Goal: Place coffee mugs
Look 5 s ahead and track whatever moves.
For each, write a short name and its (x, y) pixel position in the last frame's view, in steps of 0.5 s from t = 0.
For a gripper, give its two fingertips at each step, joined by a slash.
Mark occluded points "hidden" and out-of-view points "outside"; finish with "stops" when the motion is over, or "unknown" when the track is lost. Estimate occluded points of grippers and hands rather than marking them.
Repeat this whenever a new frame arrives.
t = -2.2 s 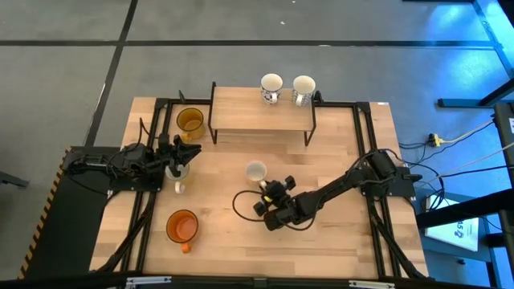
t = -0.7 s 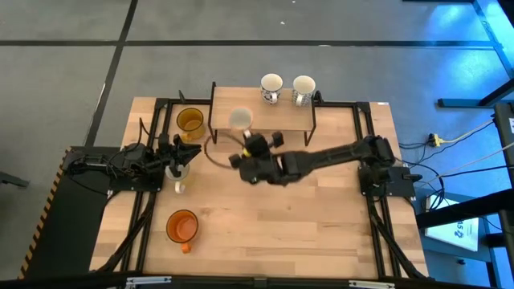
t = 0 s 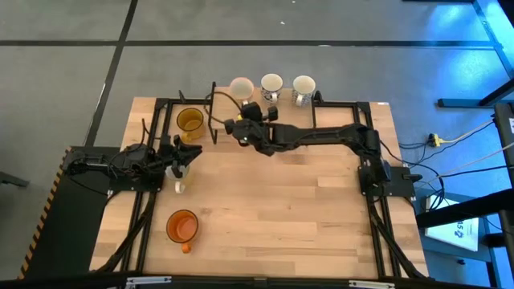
robot's left gripper: (202, 147)/(202, 151) (201, 146)/(202, 149) (201, 146)/(201, 149) (201, 145)/(201, 149) (201, 145)/(201, 149) (202, 149)/(201, 152) (198, 163)/(197, 167) (188, 161)/(189, 166) (177, 152)/(178, 160) (180, 152)/(180, 160) (181, 156)/(180, 162)
robot's right gripper: (244, 104)/(246, 104) (243, 100)/(245, 100) (243, 100)/(245, 100) (241, 99)/(247, 98) (240, 99)/(250, 98) (230, 121)/(240, 115) (241, 201)/(246, 191) (266, 228)/(272, 219) (269, 224)/(274, 215) stops

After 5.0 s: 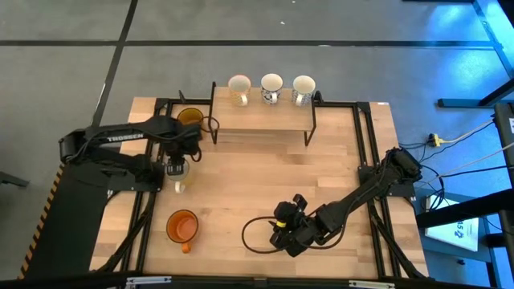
yellow mug with white handle: (179, 175) (196, 169) (213, 163) (230, 157) (231, 154) (233, 151) (234, 148) (251, 135) (278, 124) (295, 119) (300, 118)
robot's left gripper: (181, 156)/(180, 162) (186, 162)/(186, 162) (212, 148)/(212, 149) (223, 148)/(223, 149) (224, 145)/(224, 145) (225, 144)/(225, 145) (223, 136)/(226, 140) (208, 122)/(210, 128) (201, 122)/(203, 128) stops
robot's right gripper: (269, 221)/(275, 212) (271, 217)/(276, 208) (269, 186)/(276, 176) (246, 181)/(251, 169) (239, 171)/(245, 160) (239, 163)/(241, 160) (240, 162)/(241, 161) (256, 148)/(257, 147) (280, 134)/(282, 134) (295, 130)/(296, 130) (299, 132)/(300, 132)

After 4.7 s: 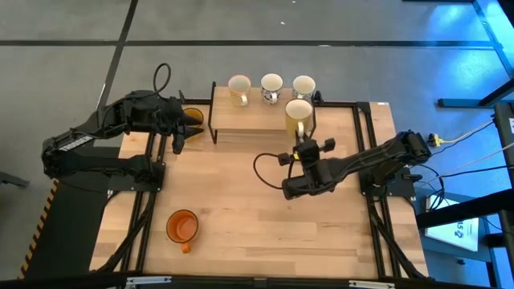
robot's left gripper: (202, 123)/(204, 130) (203, 123)/(204, 129) (206, 123)/(207, 129) (206, 123)/(207, 129) (206, 123)/(207, 129) (206, 123)/(207, 129) (206, 123)/(207, 129) (206, 123)/(207, 129) (192, 153)/(192, 160) (183, 183)/(182, 189) (183, 202)/(180, 209)
robot's right gripper: (297, 130)/(298, 129) (299, 132)/(300, 132) (300, 127)/(302, 127) (301, 125)/(302, 124) (300, 126)/(302, 126) (300, 126)/(302, 126) (294, 134)/(306, 132) (300, 142)/(312, 140) (293, 169)/(304, 161) (293, 178)/(303, 169) (291, 181)/(301, 172)

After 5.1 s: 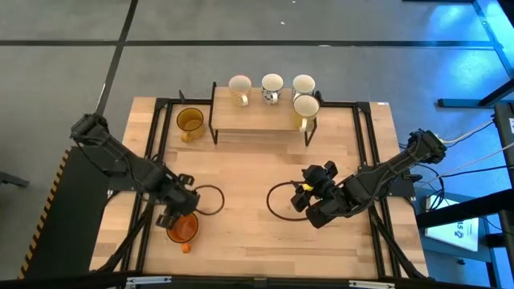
orange mug: (183, 229) (184, 229) (194, 225) (225, 205) (247, 189) (250, 187) (250, 188) (250, 185) (256, 165) (265, 131) (267, 117)
robot's left gripper: (185, 205)/(182, 212) (194, 211)/(190, 218) (200, 212)/(199, 213) (228, 189)/(228, 190) (247, 176)/(247, 176) (246, 176)/(246, 177) (246, 177)/(246, 178) (245, 174)/(246, 177) (214, 152)/(215, 158) (199, 135)/(199, 141) (198, 135)/(199, 141)
robot's right gripper: (292, 182)/(301, 172) (290, 181)/(300, 172) (288, 183)/(298, 173) (286, 190)/(295, 179) (280, 207)/(288, 194) (268, 204)/(274, 190) (263, 195)/(265, 190) (264, 195)/(265, 192) (265, 179)/(267, 176) (274, 139)/(278, 138) (273, 128)/(277, 127)

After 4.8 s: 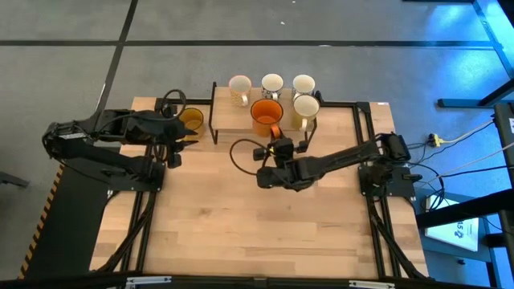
robot's left gripper: (198, 135)/(199, 141) (198, 135)/(199, 141) (198, 135)/(199, 141) (198, 135)/(199, 141) (198, 135)/(199, 141) (198, 134)/(199, 141) (200, 139)/(201, 145) (200, 141)/(201, 147) (190, 126)/(194, 132) stops
robot's right gripper: (273, 130)/(276, 129) (272, 128)/(276, 127) (274, 123)/(278, 123) (277, 123)/(280, 122) (271, 126)/(280, 125) (269, 130)/(283, 127) (267, 147)/(279, 141) (266, 177)/(276, 168) (271, 191)/(279, 180) (274, 190)/(283, 180) (276, 188)/(284, 178)

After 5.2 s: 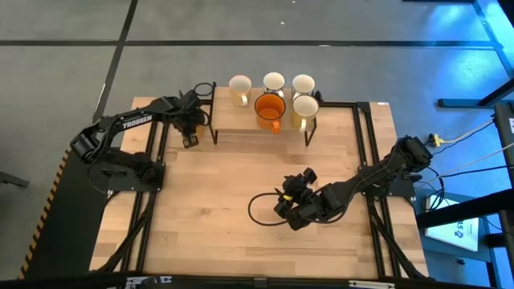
mustard mug with dark rim: (191, 124) (196, 139) (200, 154) (205, 169) (213, 173) (218, 175) (218, 173) (218, 173) (217, 174) (216, 175) (226, 160)
robot's left gripper: (193, 130)/(193, 131) (192, 135)/(192, 135) (188, 159)/(188, 159) (206, 173)/(206, 173) (220, 178)/(221, 178) (223, 179)/(224, 181) (221, 177)/(223, 182) (209, 157)/(211, 162) (210, 158)/(212, 163) (213, 163)/(214, 164) (220, 151)/(220, 151)
robot's right gripper: (276, 188)/(284, 178) (275, 190)/(283, 180) (272, 193)/(280, 182) (261, 201)/(267, 189) (261, 199)/(268, 188) (261, 200)/(268, 188) (260, 199)/(268, 187) (260, 197)/(268, 185) stops

